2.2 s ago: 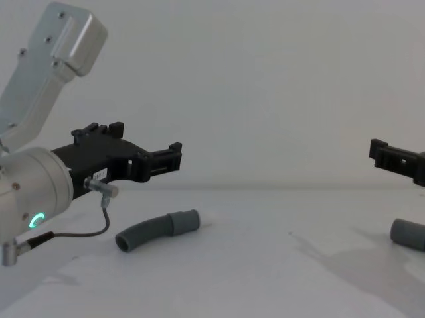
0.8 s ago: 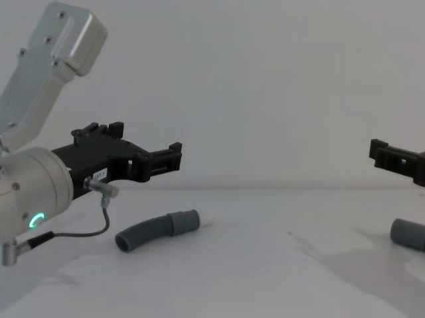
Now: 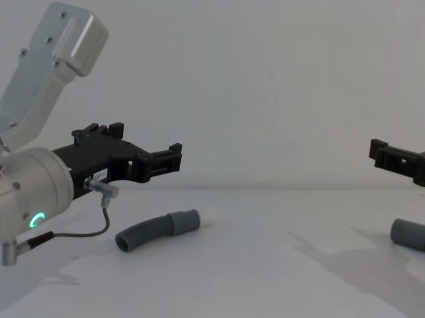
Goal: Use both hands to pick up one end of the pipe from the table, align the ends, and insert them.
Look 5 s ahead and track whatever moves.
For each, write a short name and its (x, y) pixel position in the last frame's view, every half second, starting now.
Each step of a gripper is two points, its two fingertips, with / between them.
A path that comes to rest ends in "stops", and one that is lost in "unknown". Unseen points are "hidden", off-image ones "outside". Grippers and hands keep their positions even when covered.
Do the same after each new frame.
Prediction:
left gripper: (178, 154)/(119, 130) (180, 172)/(126, 144) (183, 185)/(133, 156) (186, 194)/(141, 167) (185, 208)/(144, 180) (182, 225)/(143, 195) (186, 231)/(149, 203) (188, 233)/(151, 208) (189, 231)/(152, 208) (195, 229)/(159, 206) (204, 227)/(168, 205)

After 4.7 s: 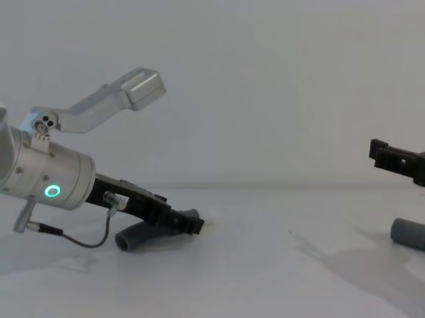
gray hose with white connector: (162, 228) (162, 228) (162, 228) (163, 228) (163, 228) (171, 232) stops
left gripper: (200, 227)/(164, 203) (207, 228)/(171, 206) (204, 229)/(171, 213) (203, 231)/(172, 215) (203, 233)/(173, 217) (195, 229)/(185, 223) stops
right gripper: (377, 158)/(372, 148) (377, 158)/(372, 148) (377, 158)/(372, 148) (377, 158)/(372, 148) (377, 158)/(372, 148) (377, 158)/(372, 148) (377, 158)/(372, 148) (394, 183)/(385, 173) (411, 206)/(399, 197) (420, 220)/(415, 217) (420, 229)/(424, 227)

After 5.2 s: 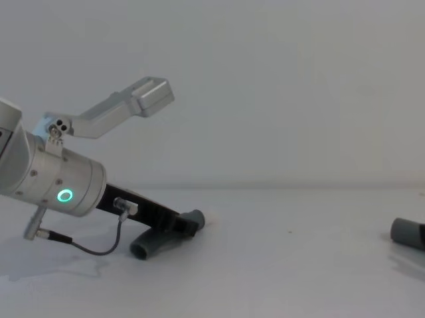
gray hose with white connector: (171, 232) (171, 232) (171, 232) (171, 232) (171, 232) (171, 232) (174, 224) (187, 206) (195, 200) (201, 194) (216, 180)
gray hose with open socket: (412, 235) (412, 235) (411, 235) (411, 235) (410, 235) (410, 235) (407, 233) (401, 206) (400, 190) (401, 194) (403, 199)
left gripper: (195, 229)/(185, 223) (195, 229)/(185, 223) (195, 229)/(185, 223) (195, 229)/(185, 223) (195, 229)/(185, 223) (195, 229)/(185, 223) (198, 222)/(188, 215) (211, 207)/(200, 196) (219, 205)/(211, 188) (224, 202)/(221, 182) (237, 189)/(238, 166)
right gripper: (422, 234)/(424, 229) (419, 244)/(424, 231) (420, 244)/(424, 232) (420, 244)/(424, 233) (420, 244)/(424, 233) outside outside outside outside outside outside

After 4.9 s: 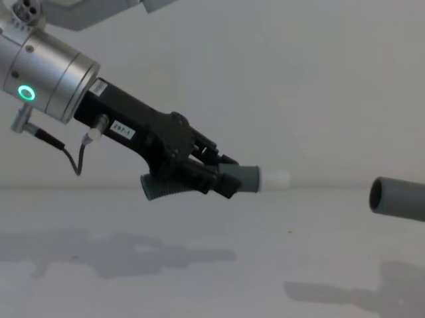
gray hose with white connector: (213, 182) (228, 172) (238, 168) (243, 166) (244, 165) (247, 166) (254, 165) (257, 163) (261, 161) (268, 159) (271, 158)
gray hose with open socket: (403, 200) (400, 197) (398, 187) (396, 178) (394, 174) stops
left gripper: (234, 190)/(235, 168) (248, 182)/(252, 159) (258, 178)/(262, 155) (263, 177)/(267, 152) (264, 176)/(269, 151) (267, 177)/(272, 152) (273, 176)/(278, 151) (276, 174)/(281, 150) (279, 172)/(285, 148) (285, 169)/(291, 145) (288, 169)/(294, 145)

